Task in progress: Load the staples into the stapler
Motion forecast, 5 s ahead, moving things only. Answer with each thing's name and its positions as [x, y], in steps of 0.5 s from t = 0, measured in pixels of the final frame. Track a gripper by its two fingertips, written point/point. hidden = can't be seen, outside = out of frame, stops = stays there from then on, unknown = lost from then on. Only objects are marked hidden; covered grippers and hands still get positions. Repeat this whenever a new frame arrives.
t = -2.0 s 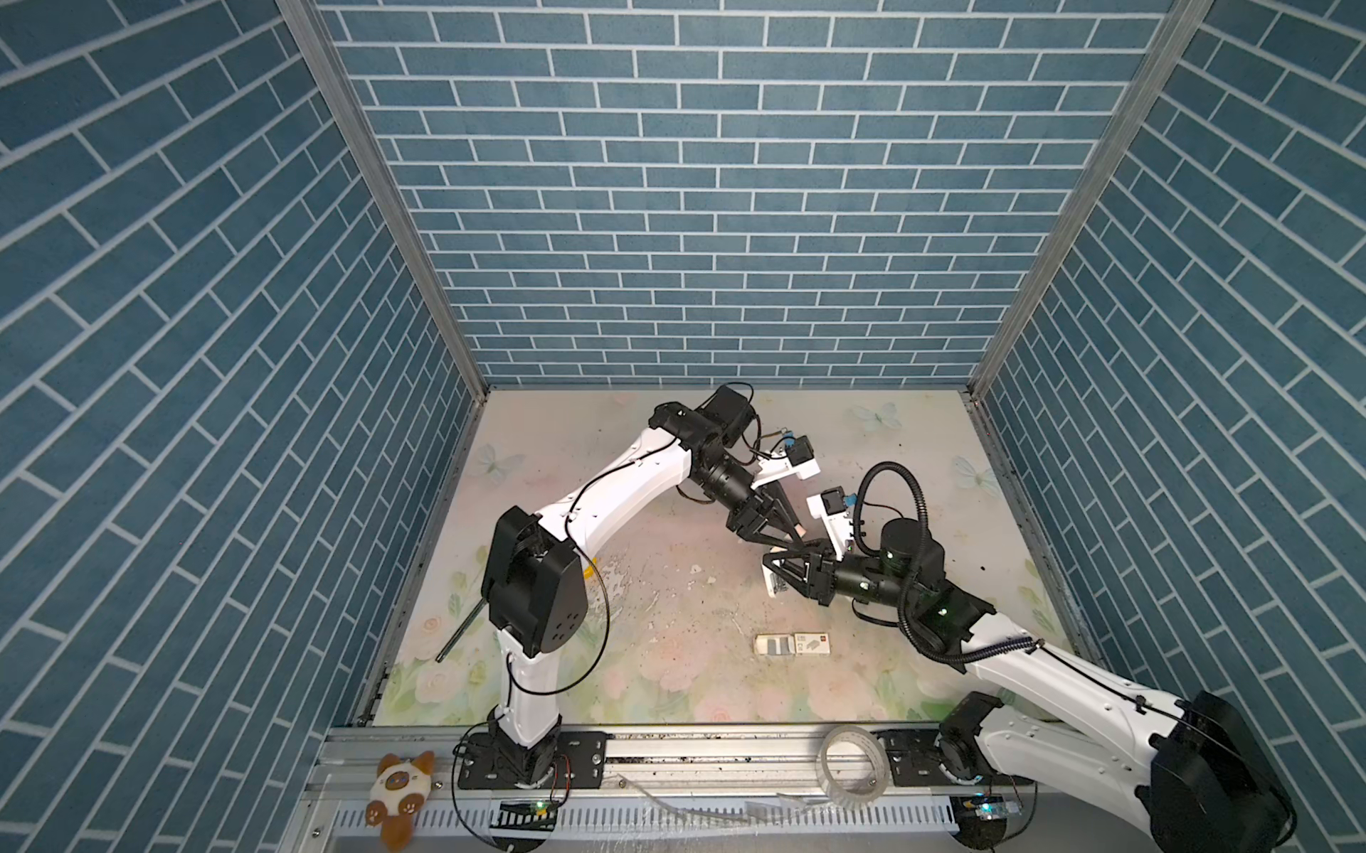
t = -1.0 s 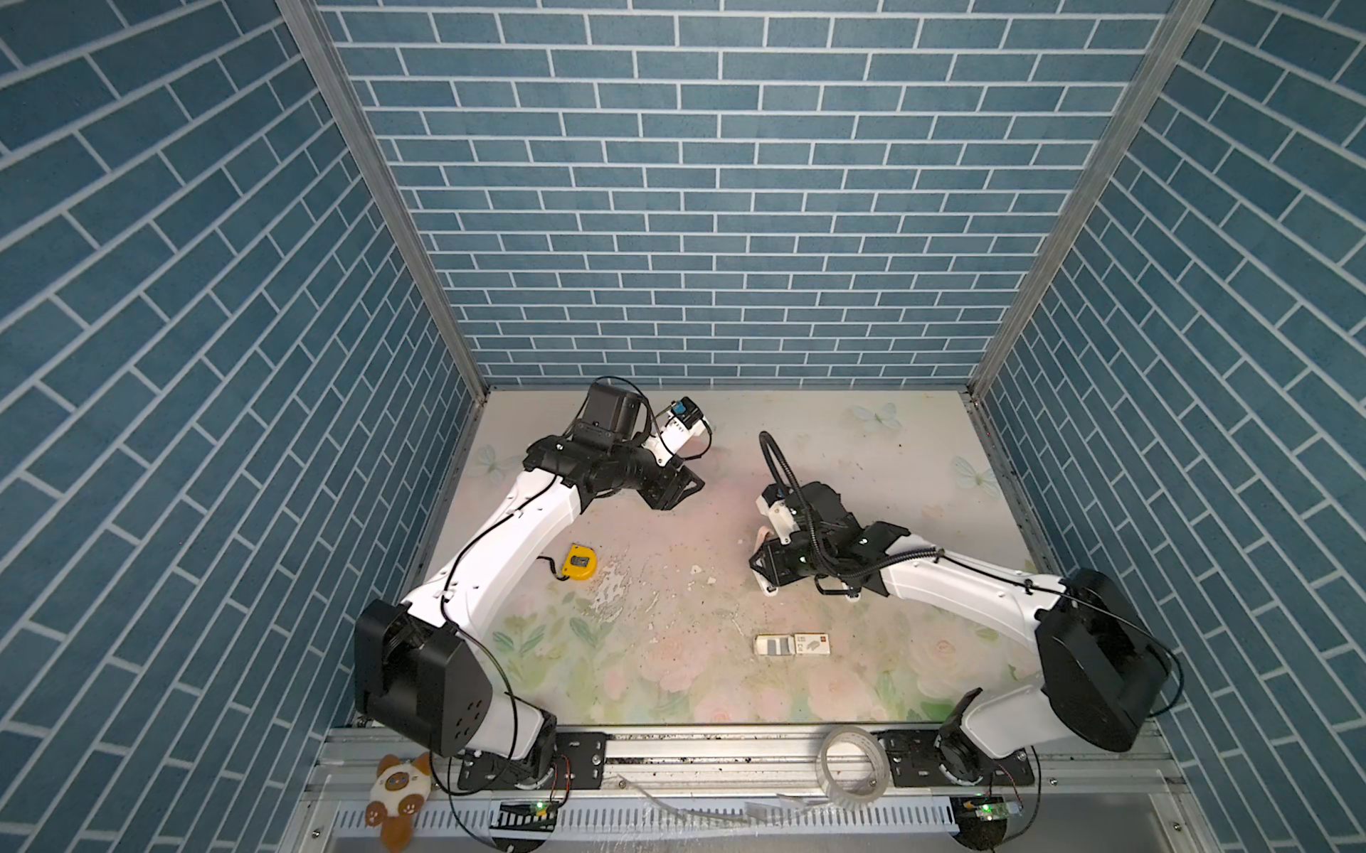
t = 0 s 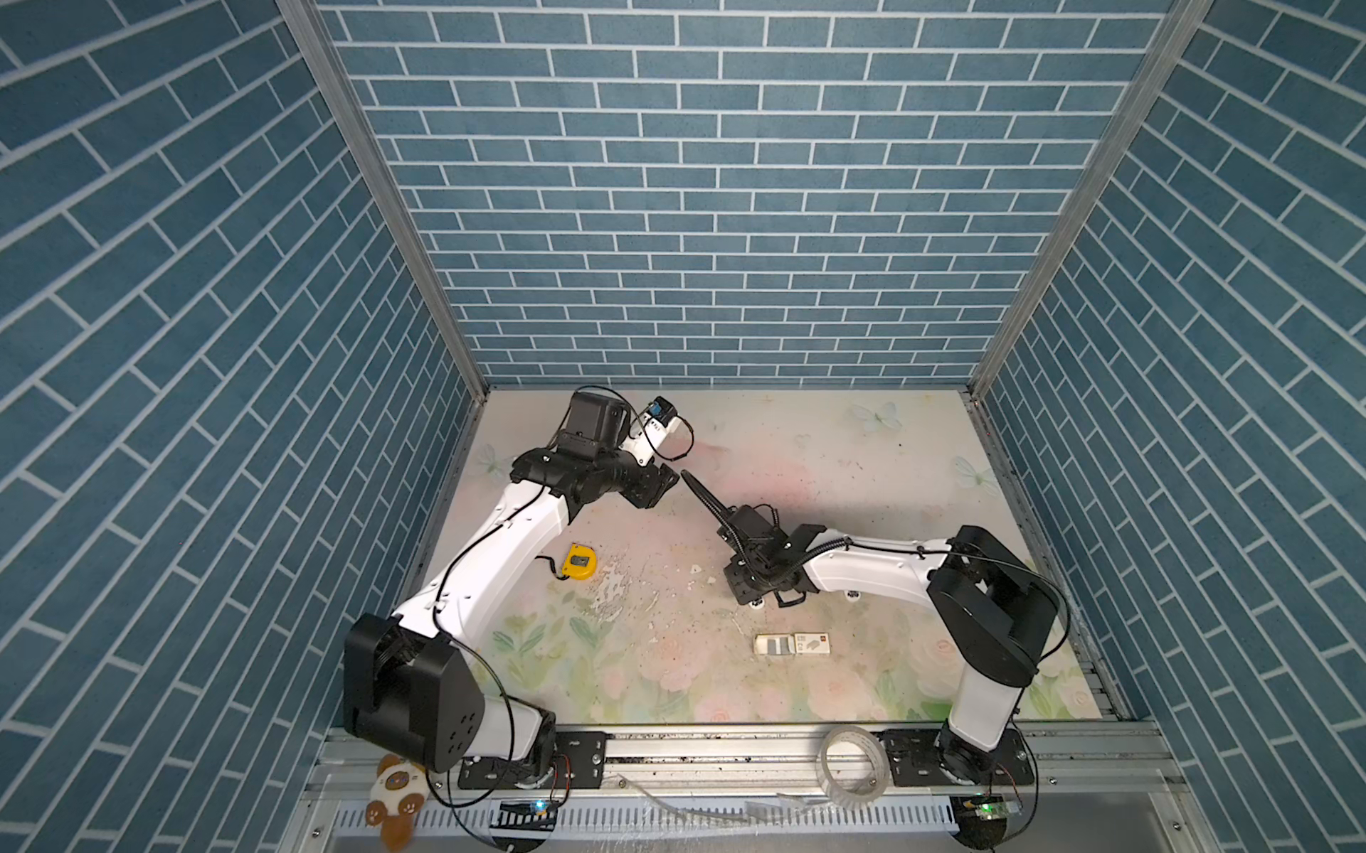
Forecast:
robot's left gripper: [652, 459]/[677, 478] [650, 463]/[676, 484] [640, 456]/[672, 481] [643, 457]/[674, 482] [647, 459]/[677, 484] [648, 460]/[679, 485] [649, 460]/[679, 484] [649, 461]/[679, 486] [648, 464]/[678, 489] [653, 477]/[680, 504] [652, 483]/[676, 511]
robot's right gripper: [735, 582]/[747, 576] [730, 584]/[748, 574] [747, 583]/[765, 574] [769, 623]/[781, 620] [764, 640]/[775, 638] [765, 642]/[776, 640] [763, 643]/[773, 641] [761, 641]/[768, 639] [761, 632]/[767, 631] [756, 617]/[763, 615] [750, 582]/[757, 580]

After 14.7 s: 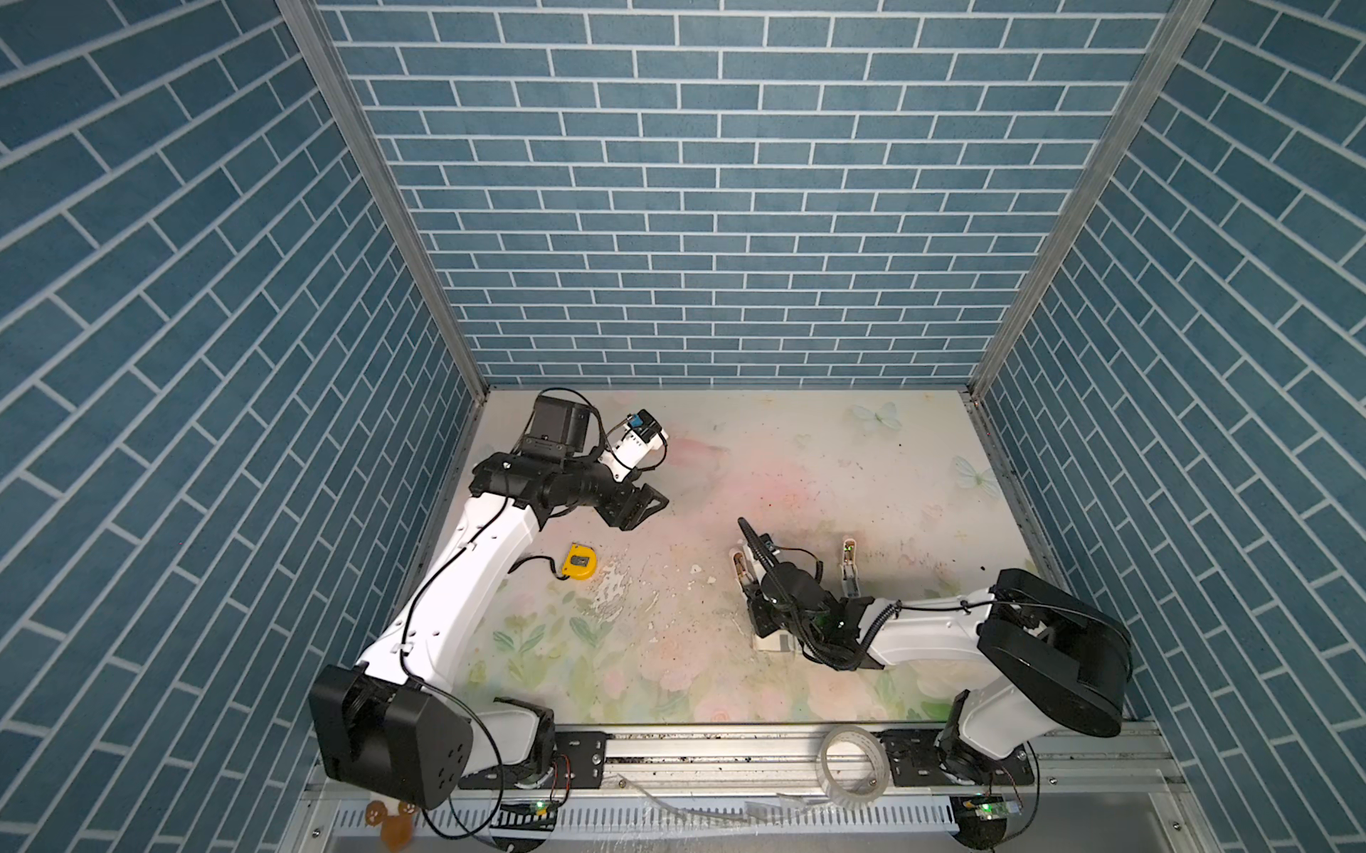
robot's right gripper: [744, 590]/[753, 586] [741, 590]/[755, 582] [746, 565]/[761, 559] [743, 572]/[757, 567] [744, 572]/[757, 567] [747, 576]/[760, 570] [748, 581]/[760, 575] [750, 583]/[761, 578] [751, 586]/[762, 581] [750, 587]/[765, 580] [756, 590]/[777, 579]

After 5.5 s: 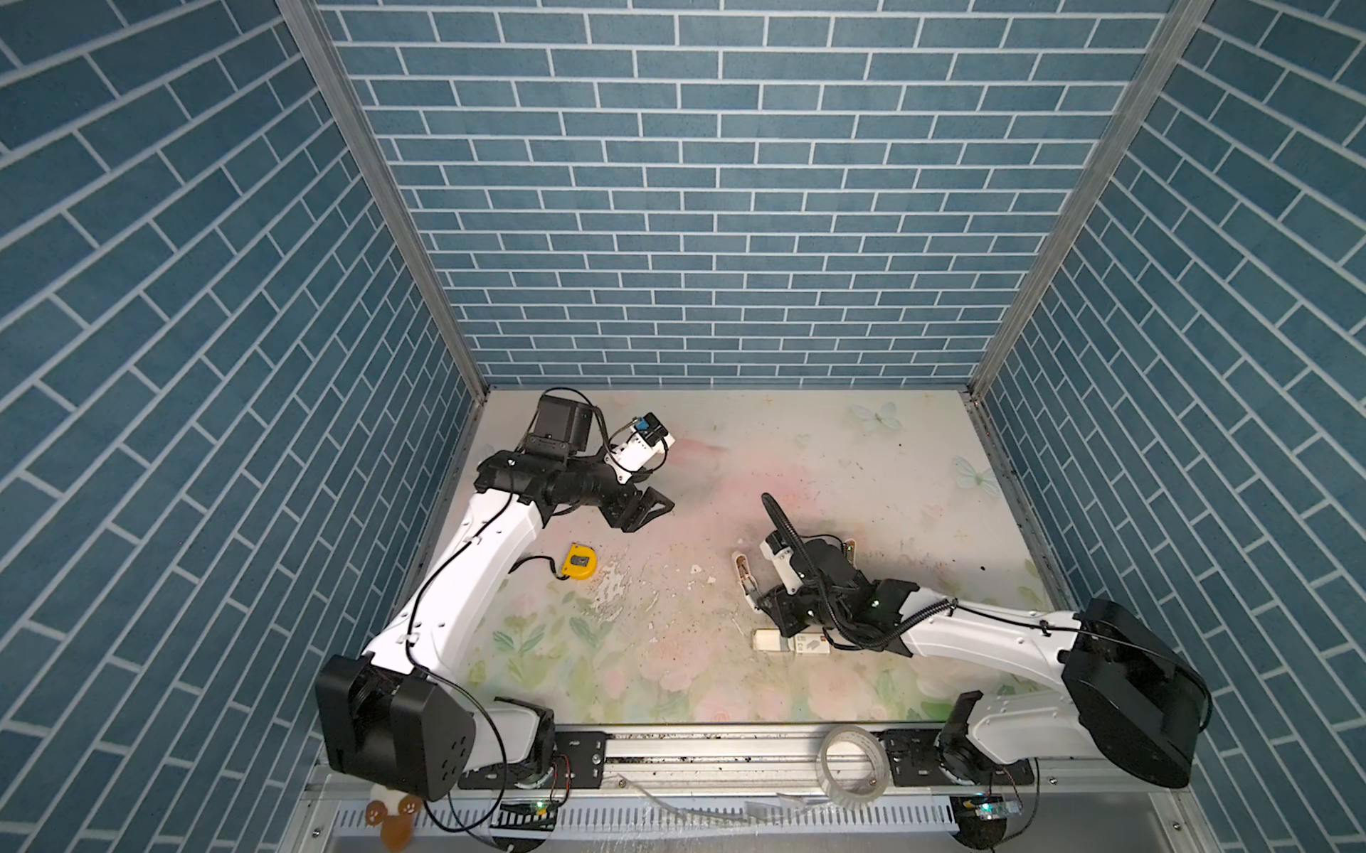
robot's left gripper: [649, 476]/[671, 506] [650, 475]/[672, 505] [656, 475]/[677, 505] [671, 495]/[691, 525] stops
robot's right gripper: [758, 603]/[767, 598] [752, 617]/[760, 613] [767, 612]/[776, 609] [774, 638]/[779, 637] [772, 637]/[780, 634] [775, 640]/[785, 637] stops

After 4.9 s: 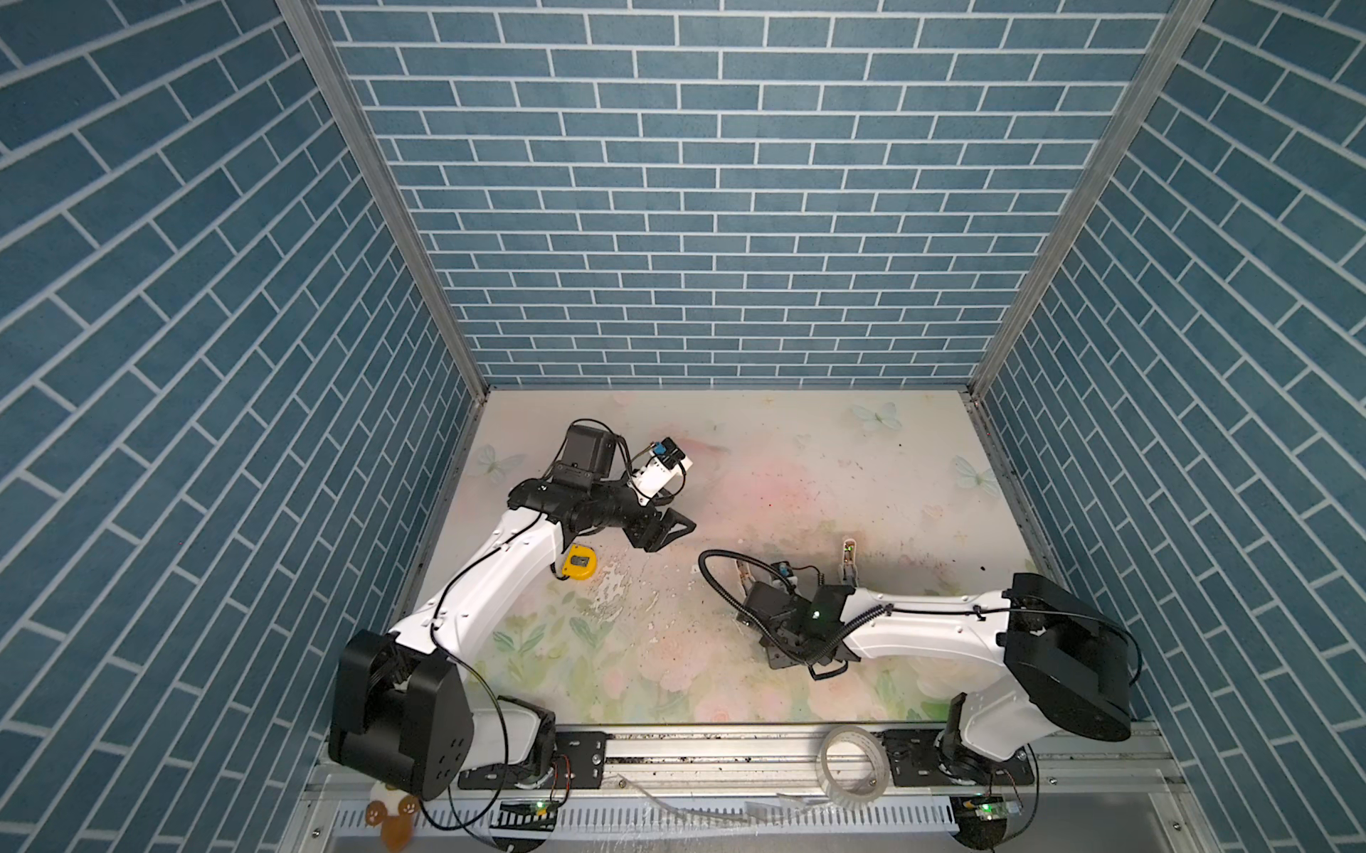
robot's right gripper: [781, 643]/[793, 640] [782, 641]/[792, 640] [785, 640]/[791, 639] [780, 633]/[786, 632] [783, 613]/[788, 612] [816, 567]/[821, 567] [842, 564]/[848, 564] stops

